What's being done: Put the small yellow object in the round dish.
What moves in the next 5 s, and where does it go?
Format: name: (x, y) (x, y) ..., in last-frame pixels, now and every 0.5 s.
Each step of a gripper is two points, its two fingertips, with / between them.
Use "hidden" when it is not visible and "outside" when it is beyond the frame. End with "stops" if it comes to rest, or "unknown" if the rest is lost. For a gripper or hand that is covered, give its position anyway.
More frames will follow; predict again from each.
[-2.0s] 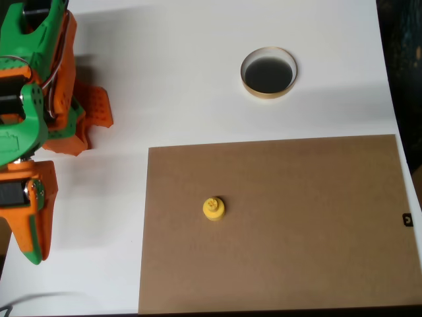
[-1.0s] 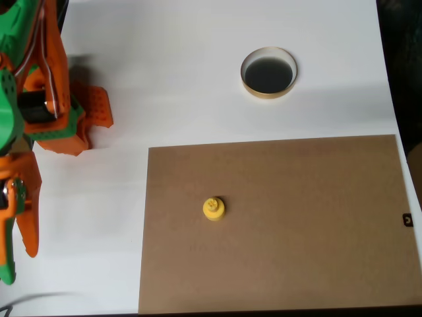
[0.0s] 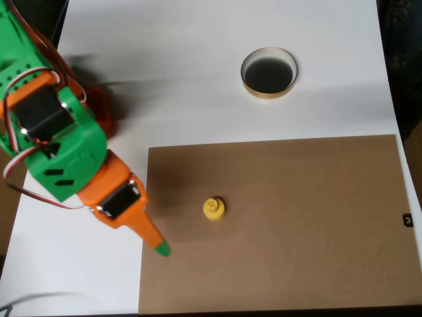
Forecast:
small yellow peg: (214, 209) (214, 209) (214, 209) (214, 209) (215, 209) (222, 184) (240, 109) (249, 57) (257, 59) (265, 60) (275, 70)
orange and green gripper: (167, 255)/(135, 219) (197, 240)/(164, 209) (226, 225)/(192, 199) (238, 226)/(200, 203) (225, 217)/(206, 205) (233, 191)/(212, 182) (252, 111)/(230, 115) (262, 57)/(239, 67) (270, 59)/(247, 69) (279, 60)/(255, 70) (295, 50)/(255, 71)

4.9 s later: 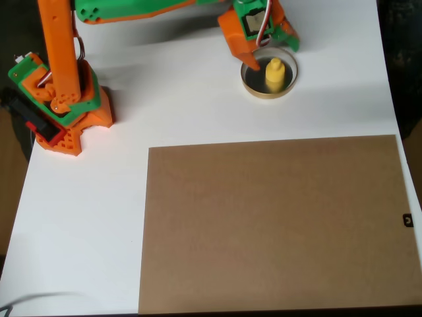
orange and green gripper: (296, 50)/(258, 69) (289, 51)/(245, 75) (233, 164)/(183, 170) (155, 219)/(131, 208) (78, 275)/(78, 247) (32, 301)/(47, 267) (35, 283)/(48, 258) (37, 265)/(48, 249) (39, 254)/(49, 244) stops

